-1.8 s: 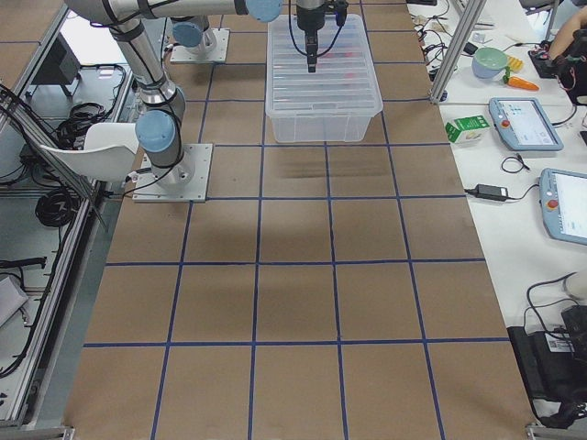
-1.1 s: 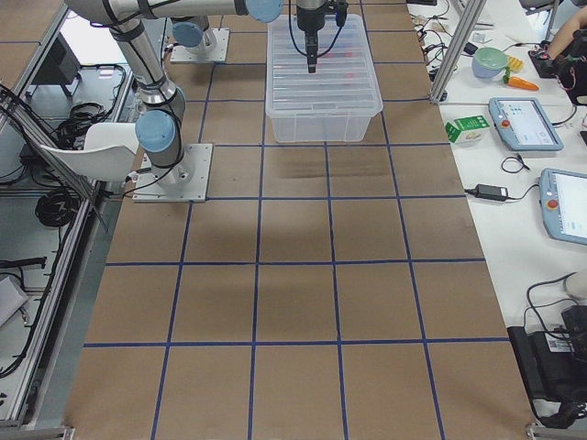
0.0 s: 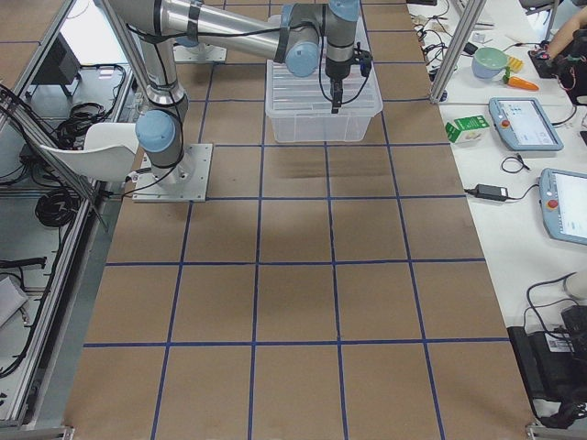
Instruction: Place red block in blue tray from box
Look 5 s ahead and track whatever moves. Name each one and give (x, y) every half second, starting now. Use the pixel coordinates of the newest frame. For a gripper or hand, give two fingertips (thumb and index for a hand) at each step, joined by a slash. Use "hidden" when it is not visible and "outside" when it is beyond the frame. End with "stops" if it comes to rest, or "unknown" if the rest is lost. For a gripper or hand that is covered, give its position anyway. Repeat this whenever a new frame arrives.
clear plastic box lid: (322, 62) (322, 62) (322, 62) (322, 69) (323, 76) (323, 84) (323, 90) (323, 96) (323, 97) stops
human hand: (547, 57)/(549, 61) (547, 57)/(549, 61) (547, 57)/(549, 61) (547, 57)/(549, 61) (547, 57)/(549, 61) (547, 57)/(549, 61) (547, 57)/(549, 61) (546, 56)/(549, 61) (542, 53)/(542, 57) (539, 49)/(537, 53) (539, 49)/(537, 53)
robot's left gripper: outside outside outside outside outside outside outside outside outside outside outside/(310, 4)
robot's right gripper: (333, 94)/(335, 112) (333, 107)/(335, 125) (334, 112)/(336, 131) (336, 121)/(338, 140) (338, 129)/(340, 149) (338, 137)/(341, 158) (338, 145)/(341, 167) (338, 153)/(340, 175) (337, 156)/(339, 178) stops

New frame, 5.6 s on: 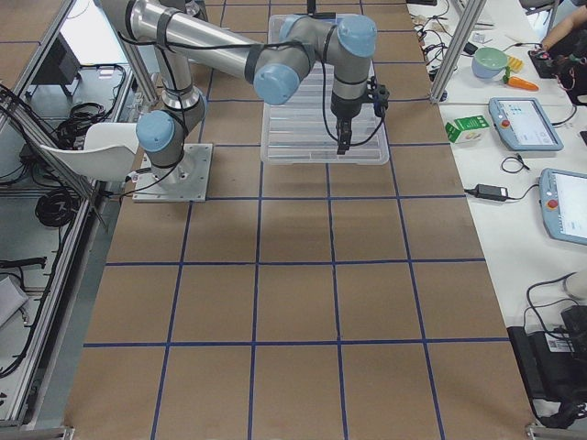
robot's left gripper: (309, 13)/(310, 21) (310, 25)/(311, 32) (314, 37)/(315, 44) (314, 48)/(315, 55) (313, 54)/(313, 62) (312, 59)/(312, 67) (309, 62)/(309, 69) (312, 62)/(312, 66) (321, 46)/(321, 50) (325, 15)/(326, 18) outside
robot's right gripper: (340, 129)/(341, 152) (321, 99)/(319, 122) (320, 77)/(319, 98) (319, 56)/(317, 75) (322, 54)/(321, 72) (322, 55)/(322, 73) (323, 55)/(322, 73) (327, 54)/(326, 73) stops

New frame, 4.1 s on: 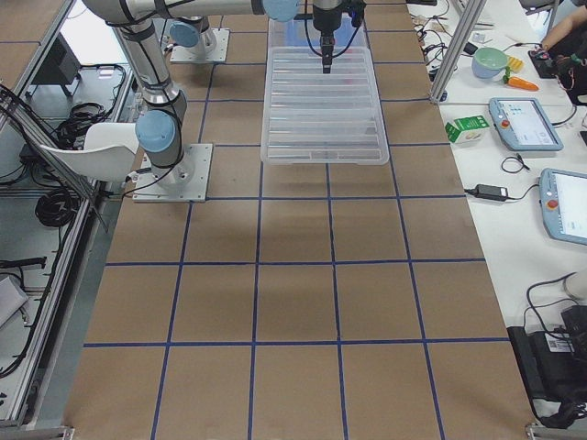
clear plastic box lid: (323, 104) (323, 104) (323, 104) (323, 104) (323, 104) (323, 104) (323, 104) (323, 104) (323, 103) (324, 96) (323, 84)
robot's left gripper: (322, 40)/(322, 44) (327, 5)/(328, 9) outside (321, 4)/(321, 7) (318, 21)/(318, 24) (316, 29)/(316, 32) (317, 29)/(317, 34) (322, 12)/(322, 21) outside outside outside
robot's right gripper: (327, 54)/(327, 73) (327, 54)/(327, 73) (328, 55)/(328, 74) (330, 73)/(333, 92) (330, 109)/(336, 131) (317, 153)/(321, 179) (318, 170)/(322, 195) (318, 170)/(320, 195) (319, 167)/(320, 192) (321, 158)/(323, 182) (323, 145)/(324, 167)

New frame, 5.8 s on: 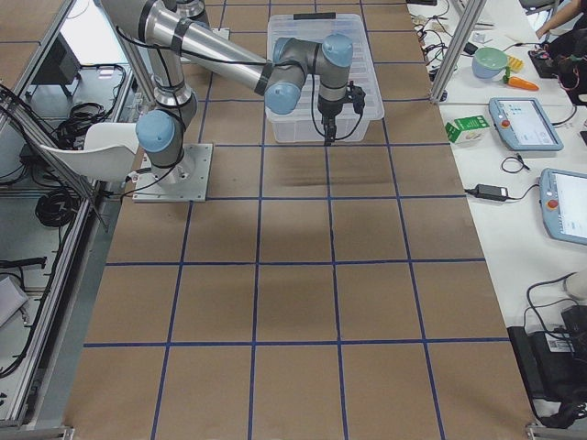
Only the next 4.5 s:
robot's right gripper: (325, 124)/(327, 145) (325, 118)/(328, 138) (330, 115)/(334, 135) (329, 90)/(332, 111) (316, 68)/(318, 87) (311, 51)/(314, 69) stops

